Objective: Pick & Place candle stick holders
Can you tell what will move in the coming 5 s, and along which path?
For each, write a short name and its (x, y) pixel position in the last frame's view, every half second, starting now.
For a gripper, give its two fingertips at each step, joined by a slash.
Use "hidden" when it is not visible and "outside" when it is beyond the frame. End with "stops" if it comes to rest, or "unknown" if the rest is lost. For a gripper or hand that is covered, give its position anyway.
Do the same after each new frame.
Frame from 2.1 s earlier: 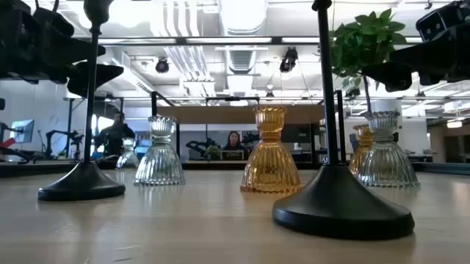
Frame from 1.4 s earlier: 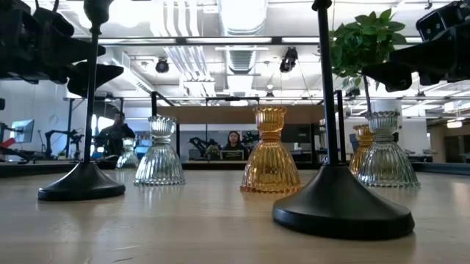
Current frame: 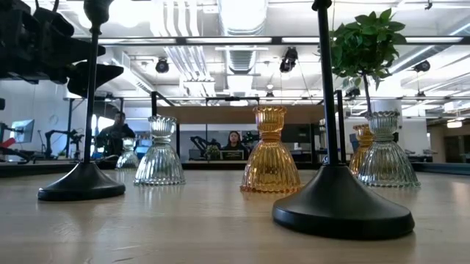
clear glass candlestick holder: (386, 150) (386, 150) (386, 150) (386, 150) (386, 150) (385, 150) (384, 150) (381, 150) (371, 150) (364, 150) (362, 150)
robot's right gripper: outside outside (308, 3)/(318, 24) (361, 53)/(382, 70) (381, 113)/(406, 122) (377, 143)/(396, 151) (372, 150)/(391, 155) (363, 142)/(382, 146) (355, 143)/(375, 146) (354, 148)/(369, 151) (356, 148)/(366, 150)

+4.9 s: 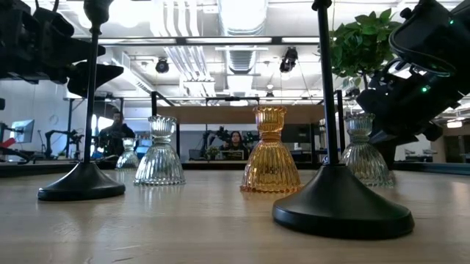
amber glass candlestick holder: (363, 151) (361, 145) (356, 129) (330, 64) (309, 43) (296, 71) (292, 86) (293, 88) (293, 87) (297, 91) (295, 95)
robot's right gripper: (356, 148)/(366, 150) (358, 146)/(364, 147) (347, 124)/(353, 125) (322, 55)/(327, 59) (302, 40)/(307, 44) (283, 65)/(288, 67) (287, 85)/(292, 86) (287, 87)/(292, 89) (285, 85)/(291, 86) (292, 88)/(297, 90) (287, 93)/(292, 95)

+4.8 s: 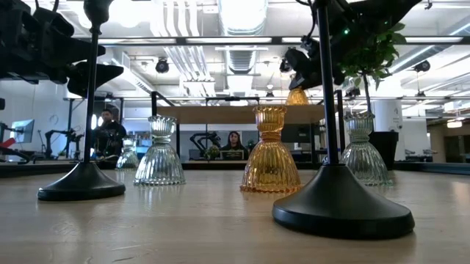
robot's right gripper: (291, 88)/(296, 89) (286, 98)/(291, 100) (289, 99)/(294, 100) (288, 97)/(298, 99) (287, 90)/(299, 92) (292, 84)/(306, 88) (304, 51)/(314, 63) (353, 53)/(358, 68) (403, 100)/(404, 114) (386, 135)/(387, 146) (361, 136)/(362, 142)

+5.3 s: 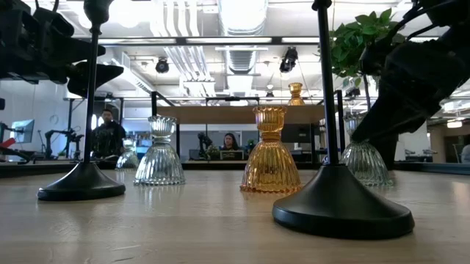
clear glass candlestick holder: (361, 150) (355, 147) (353, 144) (348, 140) (338, 130) (323, 116) (297, 86) (285, 57) (284, 65) (283, 72) (285, 80)
robot's right gripper: (354, 140)/(356, 145) (340, 143)/(342, 146) (336, 138)/(339, 142) (334, 134)/(337, 138) (325, 122)/(328, 127) (309, 112)/(314, 118) (281, 76)/(286, 82) (270, 42)/(275, 47) (266, 41)/(271, 46) (275, 69)/(280, 72) (275, 84)/(280, 86)

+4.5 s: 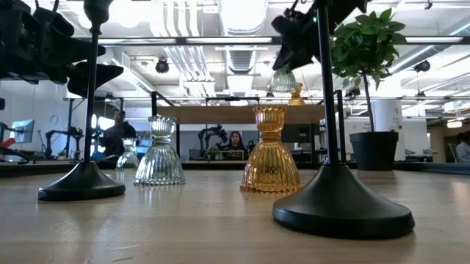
clear glass candlestick holder: (283, 72) (285, 80) (286, 88) (287, 92) stops
robot's right gripper: (275, 69)/(280, 72) (275, 84)/(280, 86) (278, 88)/(283, 90) (278, 89)/(284, 91) (276, 89)/(285, 91) (274, 81)/(282, 84) (267, 51)/(275, 55) (297, 13)/(297, 20) (336, 3)/(335, 14) (371, 7)/(370, 14) (372, 49)/(369, 55)

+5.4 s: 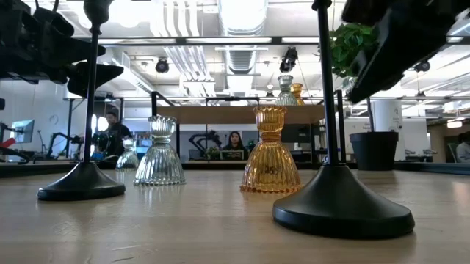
amber glass candlestick holder: (271, 150) (271, 150) (263, 150) (256, 150) (262, 131) (278, 100) (294, 70) (302, 75) (308, 84) (309, 87) (309, 88)
robot's right gripper: (362, 92)/(353, 102) (327, 113)/(313, 123) (283, 136)/(275, 143) (259, 126)/(257, 136) (238, 131)/(237, 141) (238, 127)/(237, 133) (274, 62)/(278, 67) (286, 71)/(290, 74) (292, 82)/(297, 84) (293, 86)/(298, 88) (291, 89)/(296, 91)

